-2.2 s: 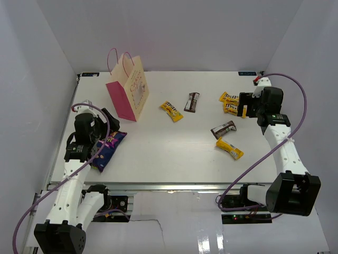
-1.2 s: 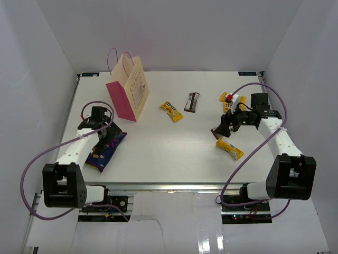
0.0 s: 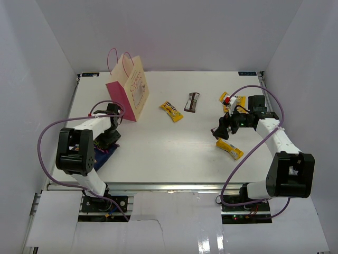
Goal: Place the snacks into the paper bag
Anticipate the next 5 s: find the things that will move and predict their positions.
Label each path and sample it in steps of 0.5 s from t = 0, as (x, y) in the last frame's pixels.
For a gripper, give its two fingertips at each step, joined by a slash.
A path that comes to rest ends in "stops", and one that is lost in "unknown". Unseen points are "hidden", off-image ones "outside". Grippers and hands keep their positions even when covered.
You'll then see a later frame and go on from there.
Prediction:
dark blue chip bag: (100, 152) (101, 153) (110, 142) (116, 126) (114, 108) (114, 75) (122, 59) (123, 52) (123, 55) (123, 69) (125, 75)
robot's left gripper: (106, 149)/(113, 144) (107, 142)/(112, 138) (112, 134)/(117, 130) (113, 125)/(118, 121) (107, 102)/(112, 98) (109, 65)/(113, 63) (118, 50)/(122, 48) (119, 41)/(122, 40) (118, 47)/(122, 45) (121, 57)/(124, 55) (117, 56)/(128, 52)

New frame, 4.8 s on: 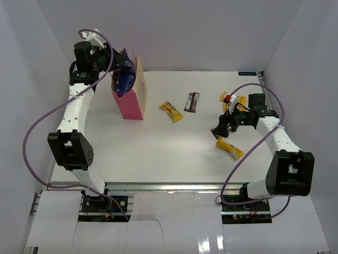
dark blue chip bag: (124, 74) (125, 76) (125, 76) (126, 76) (130, 77) (133, 78) (135, 78) (135, 78) (135, 78) hidden hidden
yellow candy packet: (172, 111) (172, 111) (172, 111) (172, 111) (172, 111) (172, 111) (172, 111) (170, 108) (152, 87) (126, 64) hidden
robot's left gripper: (120, 60)/(126, 58) (117, 53)/(128, 49) (117, 62)/(124, 59) (119, 82)/(126, 79) (121, 79)/(129, 76) (105, 92)/(121, 89) (105, 129)/(120, 124) (107, 131)/(121, 124) (108, 129)/(121, 123) (108, 129)/(121, 124) (115, 128)/(127, 124)
robot's right gripper: (213, 132)/(220, 121) (212, 132)/(219, 122) (209, 134)/(216, 123) (209, 134)/(216, 123) (209, 134)/(215, 123) (184, 126)/(195, 116) (169, 114)/(181, 108) (174, 112)/(176, 111) (149, 84)/(150, 82) (126, 64)/(128, 62) (124, 71)/(137, 56)

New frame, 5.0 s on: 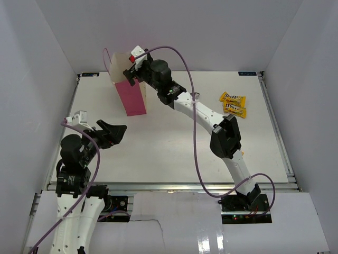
yellow candy packet: (230, 149) (230, 149) (229, 149) (227, 148) (218, 142) (207, 138) (199, 137) (167, 109) (131, 59) (137, 68) (137, 69)
robot's left gripper: (113, 129)/(125, 125) (148, 129)/(158, 127) (171, 138)/(182, 134) (176, 138)/(186, 133) (187, 141)/(196, 132) (195, 139)/(203, 130) (197, 135)/(199, 133) (170, 118)/(173, 117) (121, 46)/(124, 45) (128, 59)/(138, 56) (124, 59)/(140, 54)
robot's right gripper: (124, 71)/(137, 57) (195, 98)/(206, 85) (225, 160)/(233, 147) (229, 155)/(233, 149) (222, 147)/(222, 146) (206, 142)/(206, 142) (201, 140)/(203, 136) (209, 122)/(215, 112) (211, 122)/(217, 114) (215, 119)/(222, 111) (230, 107)/(237, 98)

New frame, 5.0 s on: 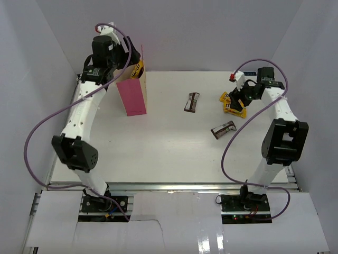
yellow candy packet: (234, 110) (234, 110) (234, 110) (226, 115) (209, 123) (201, 124) (176, 98) (139, 60) hidden hidden (127, 79)
robot's left gripper: (124, 59)/(140, 54) (125, 108)/(138, 105) (151, 124)/(159, 118) (180, 122)/(189, 116) (195, 119)/(204, 112) (200, 120)/(203, 117) (184, 114)/(186, 113) (135, 52)/(138, 51) (129, 54)/(132, 53) (124, 59)/(139, 56) (118, 73)/(135, 70)
robot's right gripper: (230, 107)/(237, 98) (233, 110)/(237, 101) (234, 114)/(235, 111) (227, 118)/(228, 117) (208, 126)/(209, 125) (200, 122)/(201, 121) (203, 120)/(206, 113) (208, 120)/(212, 113) (211, 120)/(216, 113) (214, 121)/(219, 115) (228, 99)/(236, 91)

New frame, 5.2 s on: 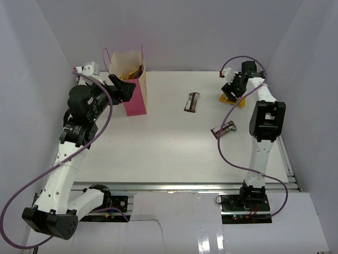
yellow candy packet: (232, 99) (232, 104) (222, 111) (205, 121) (198, 123) (162, 88) (134, 64) (129, 73) (125, 76) stops
robot's left gripper: (119, 86)/(135, 84) (146, 120)/(154, 113) (181, 123)/(190, 116) (194, 121)/(203, 114) (197, 119)/(200, 117) (162, 86)/(165, 85) (126, 42)/(129, 41) (122, 59)/(136, 57) (122, 57)/(140, 55) (134, 120)/(144, 117) (153, 133)/(160, 126)
robot's right gripper: (230, 100)/(237, 91) (234, 105)/(236, 103) (223, 114)/(225, 112) (203, 123)/(204, 121) (197, 123)/(198, 121) (204, 120)/(207, 114) (207, 121)/(210, 115) (210, 121)/(214, 115) (218, 135)/(221, 125) (228, 136)/(225, 127) (226, 128)/(226, 127)

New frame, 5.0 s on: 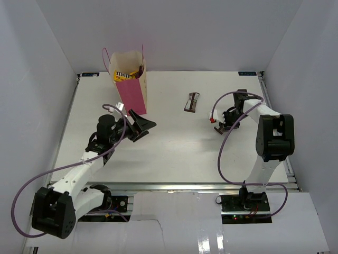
brown snack bar: (225, 127) (214, 131) (197, 132) (192, 131) (181, 125) (155, 74) (124, 52) hidden hidden hidden hidden
robot's left gripper: (149, 131)/(156, 124) (175, 134)/(183, 124) (188, 132)/(194, 123) (190, 128)/(192, 124) (183, 124)/(184, 122) (157, 72)/(159, 71) (120, 49)/(122, 48) (123, 66)/(132, 60) (119, 75)/(132, 72) (123, 111)/(133, 107) (152, 130)/(161, 124)
robot's right gripper: (227, 129)/(226, 127) (214, 131)/(214, 131) (197, 132)/(197, 132) (192, 127)/(192, 126) (193, 127)/(196, 120) (205, 119)/(210, 112) (205, 121)/(209, 113) (204, 112)/(211, 107) (193, 103)/(203, 104) (190, 101)/(197, 101) (196, 113)/(198, 113)

